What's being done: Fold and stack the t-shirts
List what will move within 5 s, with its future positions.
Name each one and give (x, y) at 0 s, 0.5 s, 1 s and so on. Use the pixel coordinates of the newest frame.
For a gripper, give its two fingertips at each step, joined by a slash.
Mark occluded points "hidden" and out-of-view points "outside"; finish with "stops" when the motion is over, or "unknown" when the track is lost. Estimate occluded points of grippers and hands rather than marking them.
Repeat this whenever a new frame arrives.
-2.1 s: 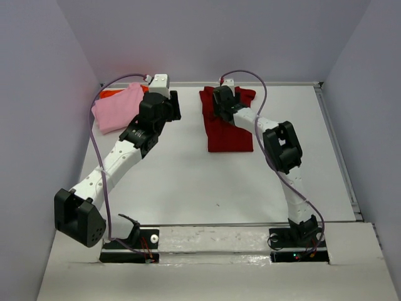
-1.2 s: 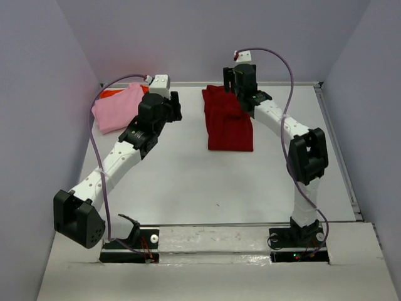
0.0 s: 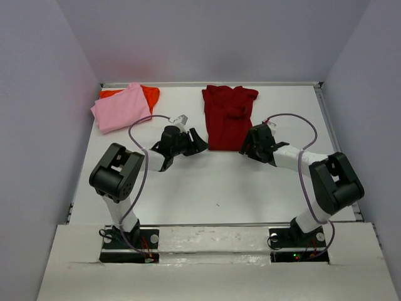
dark red t-shirt: (229, 118) (229, 118) (229, 118) (229, 119) (227, 135) (228, 144) (229, 139) (227, 133) (223, 130) (217, 128) (218, 127)
left gripper: (207, 147)/(193, 129) (209, 146)/(198, 133) (210, 146)/(203, 137) (210, 147)/(207, 144) (207, 163)/(205, 161) (209, 164)/(207, 161) (210, 143)/(208, 140) (207, 125)/(206, 122) (200, 125)/(199, 122) (192, 129)/(191, 127) (190, 125)/(182, 106)
right gripper: (241, 153)/(253, 158) (242, 150)/(251, 155) (242, 146)/(250, 152) (247, 148)/(249, 150) (252, 159)/(254, 161) (257, 164)/(260, 167) (257, 146)/(259, 149) (249, 123)/(251, 126) (236, 115)/(238, 117) (222, 110)/(224, 112) (222, 108)/(239, 111)

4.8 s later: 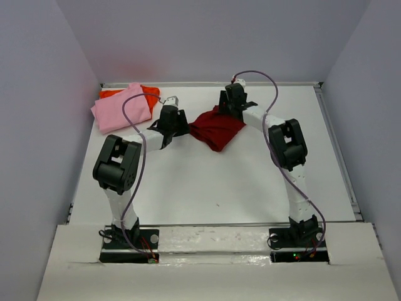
dark red t-shirt: (217, 128) (219, 127) (219, 127) (219, 127) (219, 128) (220, 129) (220, 128) (219, 128) (219, 131) (219, 138) (220, 142)
left gripper: (190, 130)/(183, 111) (190, 115)/(179, 97) (194, 121)/(184, 101) (196, 127)/(186, 106) (197, 130)/(187, 108) (204, 132)/(195, 112) (214, 131)/(205, 111) (215, 130)/(207, 111) (212, 132)/(205, 112) (207, 135)/(202, 112) (202, 129)/(195, 107)
right gripper: (220, 111)/(237, 115) (224, 102)/(240, 105) (219, 105)/(235, 108) (212, 105)/(228, 109) (209, 108)/(225, 112) (214, 108)/(230, 112) (221, 111)/(237, 114) (225, 121)/(240, 125) (225, 132)/(241, 136) (227, 145)/(243, 150) (227, 141)/(243, 147)

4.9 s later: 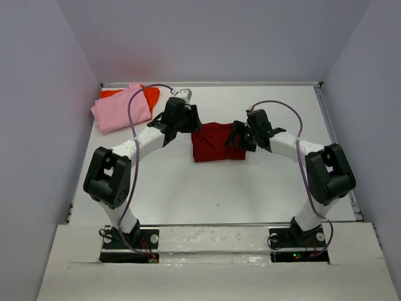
left gripper: (202, 128)/(195, 105) (202, 135)/(196, 112) (197, 135)/(189, 113) (196, 141)/(188, 118) (193, 140)/(183, 118) (191, 144)/(180, 124) (191, 151)/(179, 131) (191, 158)/(178, 138) (190, 150)/(169, 135) (189, 147)/(163, 136) (192, 141)/(164, 132)
right gripper: (228, 145)/(245, 150) (220, 125)/(236, 130) (219, 127)/(234, 131) (216, 140)/(230, 139) (211, 151)/(223, 162) (206, 152)/(216, 164) (206, 150)/(215, 161) (208, 149)/(215, 157) (213, 147)/(219, 154) stops

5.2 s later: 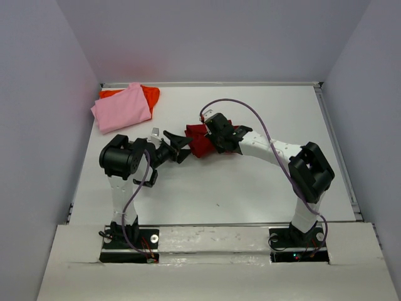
dark red t-shirt: (212, 139) (213, 139) (215, 138) (212, 126) (195, 107) (181, 102) (173, 98) (167, 92) (155, 84) (147, 88) (141, 96)
left gripper: (192, 139)/(164, 131) (200, 140)/(181, 134) (203, 142)/(199, 141) (198, 123)/(196, 120) (180, 102)/(178, 99) (166, 96)/(164, 94) (161, 92)/(159, 89) (159, 85)/(157, 83) (151, 77)/(149, 74) (142, 81)/(140, 78) (132, 89)/(130, 87)
right gripper: (214, 146)/(219, 153) (214, 146)/(219, 153) (214, 147)/(220, 155) (214, 151)/(222, 169) (212, 165)/(219, 183) (209, 168)/(216, 186) (207, 169)/(214, 187) (204, 169)/(212, 187) (201, 169)/(208, 187) (197, 169)/(205, 187) (195, 169)/(203, 187)

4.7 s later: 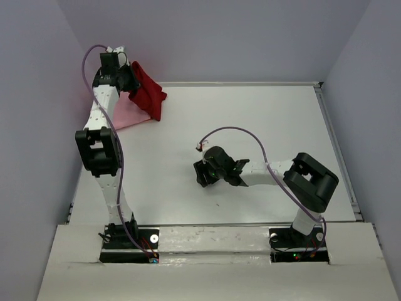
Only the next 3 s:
dark red t-shirt: (146, 93) (137, 99) (129, 104) (123, 108) stops
left gripper: (140, 85)/(138, 83) (125, 93)/(123, 90) (113, 99)/(109, 92) (109, 103)/(97, 86) (120, 89)/(106, 66) (136, 70)/(121, 42) (168, 113)/(156, 92)
right gripper: (195, 169)/(204, 187) (194, 169)/(202, 187) (194, 169)/(202, 187) (194, 169)/(202, 187) (196, 169)/(204, 187) (199, 169)/(207, 187) (202, 153)/(209, 174)

